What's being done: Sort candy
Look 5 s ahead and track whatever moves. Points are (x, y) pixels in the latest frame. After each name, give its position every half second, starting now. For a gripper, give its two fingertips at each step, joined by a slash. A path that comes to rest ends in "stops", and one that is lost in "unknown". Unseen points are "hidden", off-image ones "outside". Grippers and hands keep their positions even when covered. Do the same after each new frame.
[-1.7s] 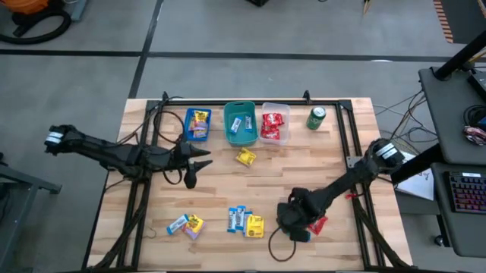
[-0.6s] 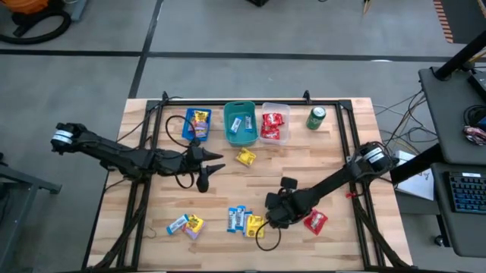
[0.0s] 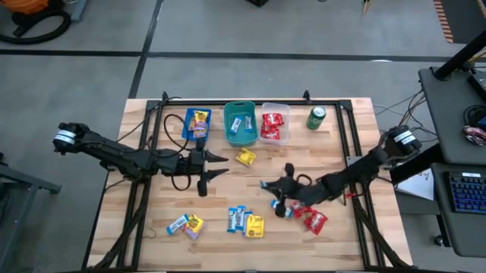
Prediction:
blue candy bar: (264, 185) (268, 179) (266, 171) (263, 163) (259, 156) (255, 155) (250, 154) (244, 138) (238, 114) hidden hidden
robot's left gripper: (228, 161)/(229, 169) (231, 166)/(231, 175) (234, 158)/(235, 167) (233, 156)/(234, 164) (242, 161)/(241, 172) (260, 173)/(257, 185) (258, 167)/(257, 168) (241, 137)/(241, 137) (245, 116)/(245, 116) (243, 113)/(244, 114) (235, 112)/(238, 118)
robot's right gripper: (262, 186)/(262, 185) (267, 178)/(267, 177) (257, 167)/(257, 167) (259, 129)/(259, 129) (258, 167)/(257, 167) (254, 172)/(254, 172) (253, 166)/(252, 161) (263, 149)/(267, 143) (266, 153)/(270, 149) (268, 155)/(272, 150) (268, 159)/(271, 155)

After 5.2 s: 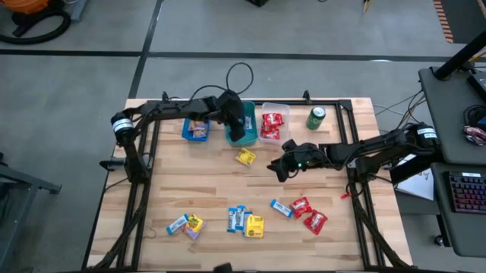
blue candy bar: (282, 209) (282, 209) (282, 209) (282, 209) (282, 209) (282, 209) (282, 209) (282, 209) hidden (265, 183) (251, 142)
robot's left gripper: (241, 119)/(243, 125) (253, 136)/(254, 144) (240, 153)/(239, 162) (228, 151)/(227, 160) (231, 153)/(230, 161) (237, 154)/(236, 163) (244, 154)/(243, 162) (244, 153)/(243, 161) (243, 154)/(242, 162) (240, 164)/(239, 172) (225, 161)/(224, 169)
robot's right gripper: (267, 167)/(270, 163) (267, 182)/(271, 179) (274, 189)/(278, 184) (268, 191)/(272, 185) (269, 190)/(272, 183) (275, 200)/(277, 193) (281, 211)/(285, 204) (276, 212)/(279, 206) (276, 208)/(277, 206) (257, 190)/(257, 187) (237, 132)/(238, 130)

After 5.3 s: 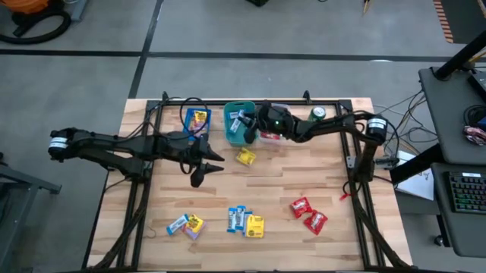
blue candy bar: (242, 118) (243, 127) stops
robot's left gripper: (224, 162)/(223, 169) (221, 161)/(221, 168) (210, 180)/(211, 186) (192, 210)/(195, 215) (192, 223)/(194, 231) (195, 218)/(197, 225) (197, 222)/(197, 223) (200, 217)/(200, 217) (208, 158)/(208, 158) (197, 121)/(197, 121) (197, 121)/(198, 122)
robot's right gripper: (239, 117)/(241, 114) (236, 120)/(241, 113) (242, 147)/(246, 138) (242, 159)/(244, 150) (241, 160)/(243, 150) (242, 162)/(244, 152) (243, 164)/(244, 154) (247, 165)/(248, 155) (256, 175)/(256, 164) stops

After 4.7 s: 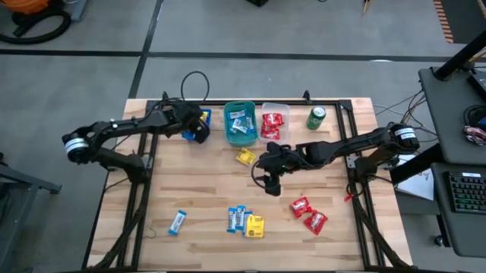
red candy packet: (301, 207) (301, 207) (301, 207) (301, 207) (301, 207) (299, 207) hidden hidden hidden (278, 132) (278, 133)
robot's left gripper: (198, 121)/(198, 121) (196, 120)/(199, 123) (202, 130)/(205, 134) (218, 150)/(219, 155) (218, 148)/(220, 152) (219, 148)/(220, 152) (221, 151)/(223, 155) (223, 152)/(225, 156) (223, 152)/(225, 156) (224, 154)/(225, 158) (224, 164)/(225, 169)
robot's right gripper: (256, 178)/(256, 168) (256, 179)/(257, 169) (270, 186)/(272, 177) (290, 205)/(297, 198) (297, 213)/(304, 206) (296, 211)/(298, 209) (292, 208)/(292, 208) (281, 162)/(281, 162) (276, 125)/(277, 124) (273, 129)/(276, 126) (254, 162)/(256, 158)

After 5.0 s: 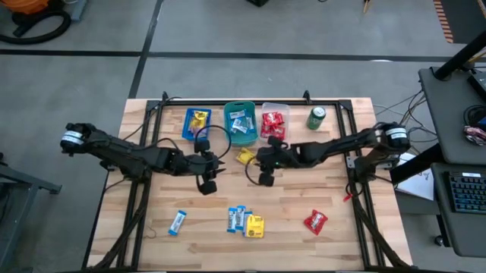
yellow candy packet: (245, 157) (245, 157) (244, 165) (242, 173) (238, 178) (233, 177) (226, 159) (208, 129) (199, 130) stops
robot's left gripper: (224, 164)/(225, 169) (224, 167)/(225, 172) (224, 167)/(225, 171) (229, 174)/(229, 179) (230, 178)/(228, 189) (231, 174)/(230, 185) (230, 173)/(230, 174) (206, 132)/(206, 132) (198, 129)/(198, 129) stops
robot's right gripper: (254, 162)/(256, 158) (247, 163)/(250, 156) (246, 164)/(248, 160) (243, 174)/(243, 174) (242, 179)/(242, 179) (236, 177)/(236, 177) (236, 172)/(237, 168) (239, 164)/(241, 156) (239, 171)/(240, 163) stops

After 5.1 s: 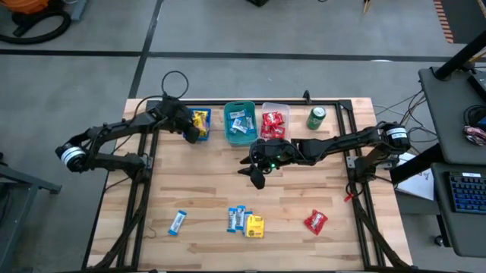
blue candy bar: (177, 222) (177, 222) (177, 222) (177, 222) (177, 222) (177, 222) (179, 220) (188, 206) (196, 193) (204, 182) hidden
robot's left gripper: (196, 128)/(198, 130) (193, 126)/(196, 129) (196, 134)/(198, 136) (203, 165)/(205, 167) (177, 203)/(180, 206) (176, 211)/(183, 219) (178, 215)/(183, 222) (184, 215)/(186, 218) (210, 181)/(212, 185) (218, 153)/(222, 157) (223, 154)/(226, 157)
robot's right gripper: (239, 171)/(240, 163) (239, 171)/(240, 163) (243, 179)/(245, 172) (263, 195)/(266, 187) (262, 193)/(265, 185) (262, 193)/(265, 185) (263, 193)/(265, 185) (264, 193)/(266, 185) (244, 192)/(245, 183) (225, 177)/(228, 168) (223, 165)/(226, 156)

